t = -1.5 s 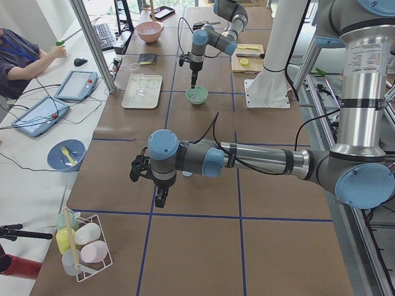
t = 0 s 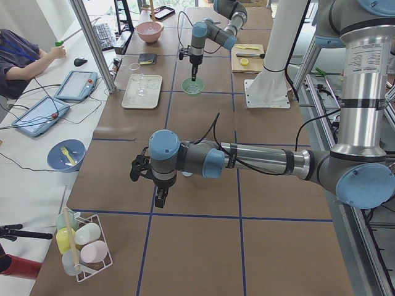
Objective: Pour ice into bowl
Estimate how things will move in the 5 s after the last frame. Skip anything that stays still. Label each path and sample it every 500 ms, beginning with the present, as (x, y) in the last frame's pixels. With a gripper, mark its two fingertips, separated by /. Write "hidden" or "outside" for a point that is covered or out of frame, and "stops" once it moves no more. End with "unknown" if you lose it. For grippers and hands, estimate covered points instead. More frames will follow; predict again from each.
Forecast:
green bowl: (193, 86) (190, 65) (192, 55) (194, 47) (196, 43) stops
robot's right gripper: (194, 80)/(194, 79) (191, 60)/(191, 60) (190, 45)/(190, 45) (195, 38)/(195, 37) (195, 41)/(195, 41) (196, 42)/(195, 41) (193, 36)/(191, 32) (192, 17)/(189, 12) (199, 11)/(199, 6) (202, 7)/(202, 2) (202, 6)/(202, 1)

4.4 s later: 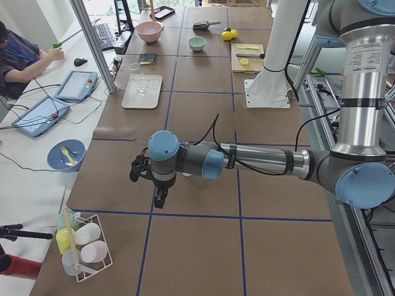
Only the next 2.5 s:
robot's left gripper: (161, 204)/(168, 183) (163, 204)/(169, 183) (168, 203)/(174, 182) (172, 203)/(177, 182) stops

